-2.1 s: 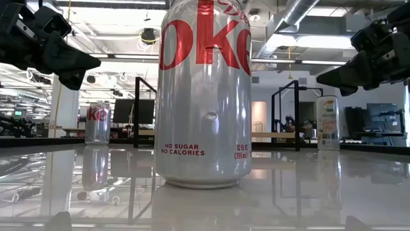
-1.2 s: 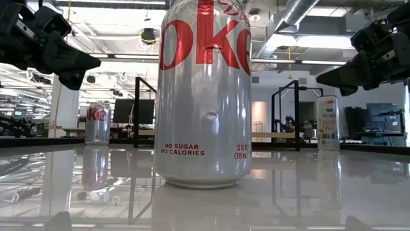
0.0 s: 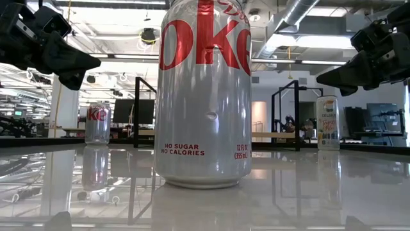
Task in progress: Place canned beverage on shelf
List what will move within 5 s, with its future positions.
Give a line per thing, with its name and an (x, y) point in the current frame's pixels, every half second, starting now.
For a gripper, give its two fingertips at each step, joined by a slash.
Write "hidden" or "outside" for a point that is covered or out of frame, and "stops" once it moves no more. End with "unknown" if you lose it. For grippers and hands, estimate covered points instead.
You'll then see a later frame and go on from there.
robot's left gripper: (98, 62)/(98, 62) (98, 62)/(98, 62) (98, 62)/(98, 62) (97, 56)/(97, 56) (109, 55)/(109, 55) (119, 38)/(118, 35) (140, 37)/(138, 25) (197, 41)/(199, 31) (223, 66)/(230, 59) (218, 79)/(225, 77) (216, 84)/(223, 81)
robot's right gripper: (317, 80)/(315, 82) (317, 80)/(315, 82) (317, 80)/(315, 82) (316, 77)/(314, 78) (313, 58)/(312, 61) (305, 29)/(300, 38) (273, 17)/(268, 31) (284, 22)/(275, 37) (295, 27)/(284, 42) (294, 28)/(283, 42) (287, 33)/(280, 46)

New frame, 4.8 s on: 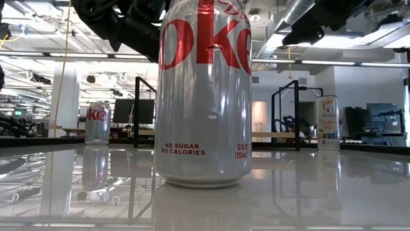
robot's left gripper: (216, 84)/(224, 81) (206, 68)/(209, 65) (185, 65)/(187, 62) (187, 81)/(188, 79) (186, 83)/(188, 81) (190, 57)/(193, 50) (148, 43)/(148, 40) (122, 25)/(122, 25) (121, 30)/(121, 30) stops
robot's right gripper: (290, 30)/(281, 44) (286, 33)/(279, 46) (279, 20)/(272, 34) (276, 24)/(271, 37) (276, 24)/(271, 37) (273, 25)/(269, 39) (215, 64)/(216, 69) (186, 95)/(186, 95) (175, 92)/(175, 92) (180, 85)/(180, 85) (181, 95)/(182, 95)

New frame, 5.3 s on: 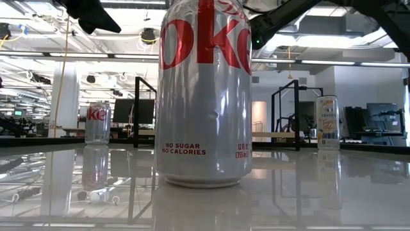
robot's left gripper: (121, 30)/(121, 30) (124, 36)/(124, 36) (126, 40)/(126, 40) (126, 40)/(126, 40) (126, 40)/(126, 40) (127, 39)/(127, 39) (127, 39)/(127, 39) (127, 39)/(127, 39) (125, 40)/(125, 40) (121, 33)/(121, 33) (112, 19)/(112, 19)
robot's right gripper: (177, 85)/(177, 85) (169, 76)/(169, 76) (168, 73)/(168, 73) (171, 75)/(172, 75) (170, 74)/(170, 75) (162, 91)/(162, 91) (167, 89)/(167, 89) (169, 89)/(169, 89) (167, 70)/(167, 70) outside outside

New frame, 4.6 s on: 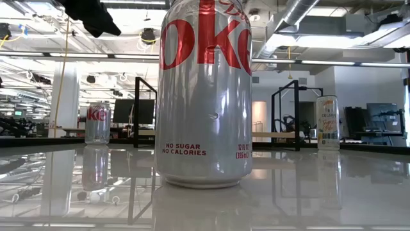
white Celsius Peach Vibe can: hidden hidden hidden hidden hidden hidden hidden hidden (326, 73) (265, 87) (259, 98)
robot's left gripper: (121, 32)/(121, 32) (113, 15)/(113, 15) (118, 13)/(118, 13) (117, 13)/(117, 13) (117, 13)/(117, 13) (117, 13)/(117, 13) (117, 13)/(116, 13) (117, 12)/(117, 12) (121, 5)/(121, 5) (119, 3)/(119, 3) (130, 9)/(130, 9)
robot's right gripper: outside outside outside outside outside outside outside outside (302, 35)/(304, 44) (267, 65)/(267, 71) (260, 75)/(257, 80)

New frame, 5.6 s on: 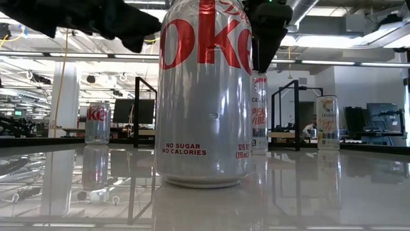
robot's left gripper: (162, 26)/(159, 22) (212, 37)/(213, 28) (252, 61)/(263, 54) (252, 82)/(265, 78) (251, 87)/(262, 85) (252, 82)/(257, 79) (208, 51)/(211, 48) (185, 78)/(186, 76) (179, 84)/(181, 82) (176, 85)/(180, 83) (179, 83)/(183, 81)
robot's right gripper: (264, 72)/(259, 79) (287, 54)/(284, 59) (321, 72)/(317, 77) (322, 78)/(316, 81) (318, 79)/(313, 81) (316, 79)/(312, 80) (302, 71)/(299, 75) stops

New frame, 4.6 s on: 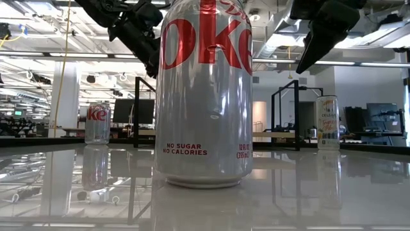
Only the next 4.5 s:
robot's left gripper: (177, 85)/(181, 83) (180, 81)/(184, 79) (167, 53)/(169, 48) (152, 68)/(153, 67) (156, 79)/(156, 79) (157, 80)/(157, 80) (152, 64)/(152, 64) (117, 69)/(118, 69) (102, 89)/(111, 90) (97, 105)/(108, 108)
robot's right gripper: (300, 69)/(297, 74) (300, 69)/(297, 74) (300, 69)/(297, 74) (294, 65)/(292, 71) stops

